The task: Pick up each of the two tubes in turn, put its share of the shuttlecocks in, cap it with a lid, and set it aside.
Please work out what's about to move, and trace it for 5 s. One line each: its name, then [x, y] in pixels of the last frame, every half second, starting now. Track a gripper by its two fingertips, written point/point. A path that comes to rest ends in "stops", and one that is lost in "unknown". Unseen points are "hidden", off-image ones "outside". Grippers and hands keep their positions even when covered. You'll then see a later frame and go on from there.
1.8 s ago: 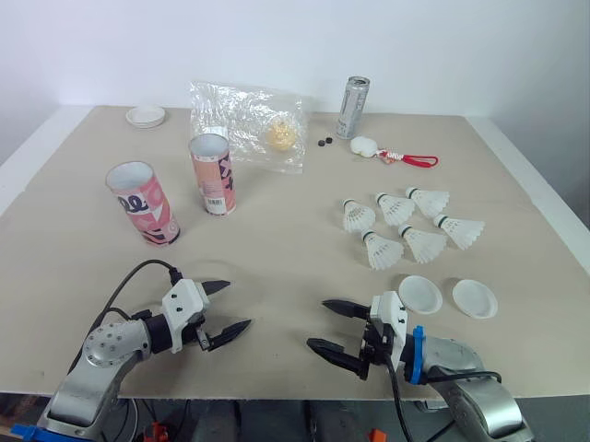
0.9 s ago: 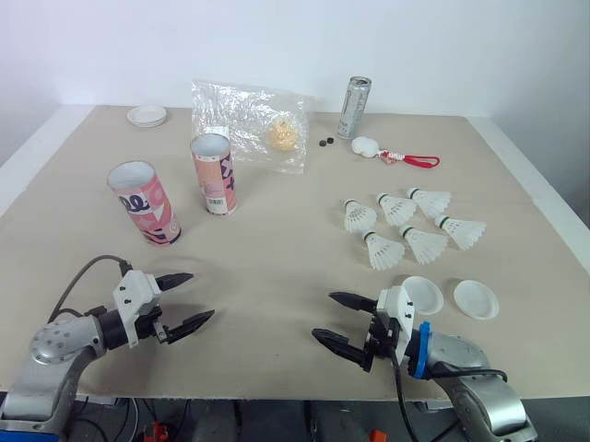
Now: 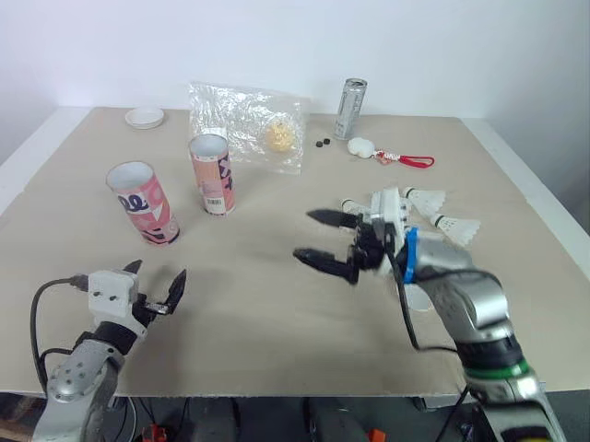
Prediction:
pink tube with large navy lettering: [145, 204] [145, 204] [145, 204] [148, 199] [149, 194] [151, 195] [177, 208] [251, 236] [284, 246] [289, 244] [294, 242]
left gripper: [141, 260]/[185, 269] [122, 245]/[168, 241] [130, 231]/[178, 229] [139, 220]/[184, 221] [144, 210]/[186, 214] [143, 209]/[181, 218] [166, 217]/[196, 236] [234, 244]/[245, 270] [264, 253]/[267, 282] [268, 252]/[272, 280] [273, 250]/[277, 278]
right gripper: [306, 214]/[293, 252] [295, 204]/[289, 241] [292, 202]/[285, 239] [294, 200]/[286, 236] [295, 200]/[286, 236] [302, 205]/[291, 242] [328, 217]/[308, 250] [373, 241]/[338, 256] [390, 248]/[353, 256] [389, 244]/[358, 250] [387, 240]/[363, 245]

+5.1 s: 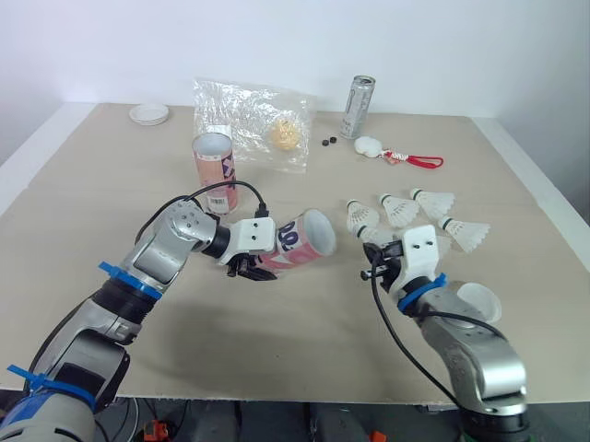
pink tube with large navy lettering: [295, 242] [295, 239] [296, 237] [296, 234] [287, 232] [278, 229] [279, 229] [284, 230] [289, 231] [292, 232] [295, 233]
white shuttlecock: [358, 215] [358, 215] [358, 215] [358, 215] [358, 215] [358, 215] [357, 213] [369, 176] hidden hidden hidden
left gripper: [274, 250]/[277, 278] [274, 247]/[278, 276] [274, 245]/[279, 274] [275, 242]/[280, 272] [267, 240]/[273, 269] [260, 239]/[265, 267] [261, 239]/[266, 267] [265, 239]/[271, 268] [270, 240]/[276, 269] [272, 241]/[278, 270] [275, 241]/[281, 271]
right gripper: [387, 239]/[364, 244] [383, 207]/[359, 228] [378, 174]/[353, 211] [373, 142]/[348, 195] [367, 178]/[335, 209] [361, 214]/[323, 223] [363, 206]/[338, 211] [372, 173]/[351, 183] [382, 153]/[358, 174] [388, 153]/[363, 186] [394, 152]/[367, 198]

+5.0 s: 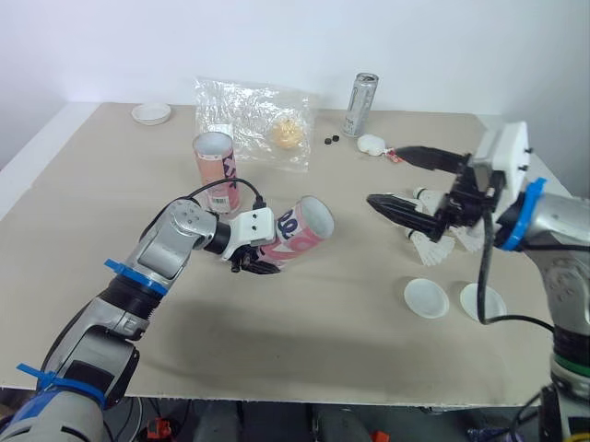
pink tube with large navy lettering: [295, 233] [299, 233] [303, 235] [308, 238] [313, 241] stops
white shuttlecock: [422, 243] [422, 243] [422, 243] [423, 243] [418, 241] [385, 236] [352, 231] [332, 229] [331, 231] hidden hidden
left gripper: [275, 241]/[281, 271] [277, 242]/[284, 271] [280, 243]/[287, 273] [286, 247]/[292, 277] [291, 250]/[296, 281] stops
right gripper: [394, 152]/[367, 198] [421, 208]/[388, 233] [441, 251]/[406, 258] [434, 242]/[407, 248] [422, 233]/[403, 240] [393, 220]/[380, 241] [365, 207]/[357, 242] [361, 179]/[354, 223] [353, 187]/[347, 213] [314, 233]/[316, 239] [302, 242]/[305, 249]

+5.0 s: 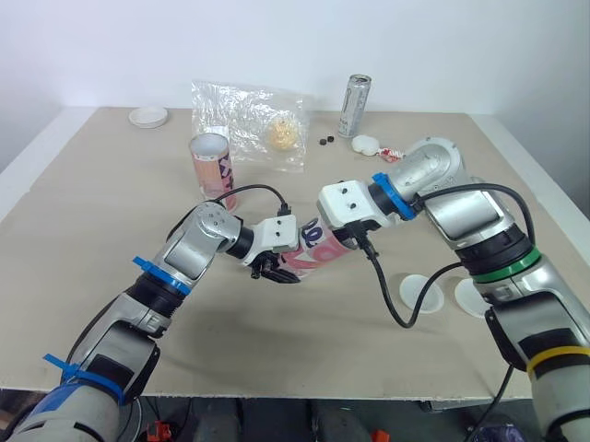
left gripper: [295, 251]/[301, 281] [295, 251]/[301, 281] [300, 252]/[305, 282] [300, 252]/[305, 282] [300, 252]/[305, 282] [302, 253]/[308, 283] [307, 256]/[317, 285] [313, 258]/[325, 287] [317, 259]/[329, 288] stops
right gripper: [302, 242]/[305, 249] [307, 239]/[310, 246] [327, 225]/[330, 232] [321, 229]/[324, 236] [315, 232]/[318, 239] [329, 238]/[330, 246] [373, 244]/[368, 258] [417, 251]/[407, 270] [433, 260]/[422, 276] [428, 270]/[423, 280] [418, 269]/[416, 275]

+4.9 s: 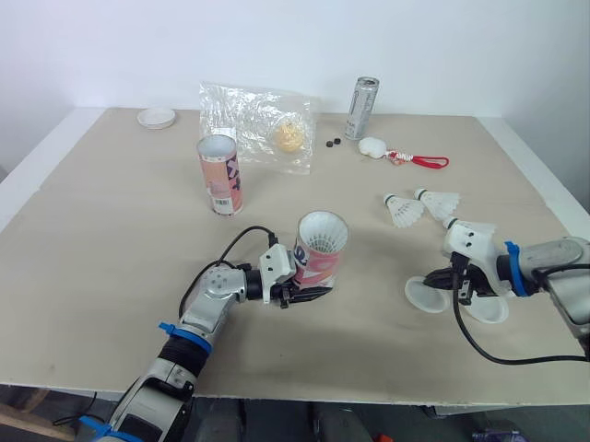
white round lid: [427, 294] [390, 259] [353, 225] [331, 222] [331, 227] [327, 226] [326, 226] [326, 226] [324, 226] [321, 226] [317, 226]
right gripper: [425, 277]/[423, 283] [388, 237]/[387, 243] [351, 197]/[350, 204] [328, 194]/[328, 202] [326, 202]/[326, 209] [323, 192]/[332, 226] [318, 205]/[324, 227] [314, 219]/[316, 228] [312, 222]/[313, 229] [310, 223]/[310, 229] [306, 223]/[306, 230]

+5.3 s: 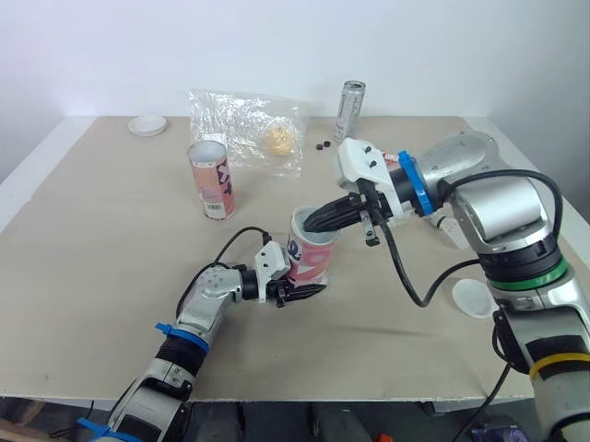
pink tube with large navy lettering: [311, 250] [308, 250] [305, 250] [305, 251] [308, 251] [310, 251] [312, 253] [312, 257] [314, 258] [310, 259] [303, 261]
white round lid: [314, 226] [311, 226] [308, 226] [309, 227] [312, 228] [314, 228] [317, 231] [318, 232] [321, 233] [314, 234] [305, 238]
left gripper: [313, 258]/[326, 285] [311, 258]/[324, 286] [309, 259]/[322, 286] [309, 259]/[322, 287] [311, 259]/[324, 288] [313, 260]/[325, 288] [313, 262]/[326, 292] [309, 261]/[319, 304] [287, 265]/[295, 309] [273, 268]/[282, 314] [266, 275]/[277, 321]
right gripper: [303, 224]/[304, 230] [296, 224]/[297, 230] [289, 224]/[290, 230] [287, 225]/[290, 232] [290, 227]/[293, 234] [293, 229]/[297, 237] [371, 209]/[367, 216] [360, 249]/[347, 287] [336, 259]/[325, 298] [321, 263]/[313, 303] [312, 263]/[303, 304]

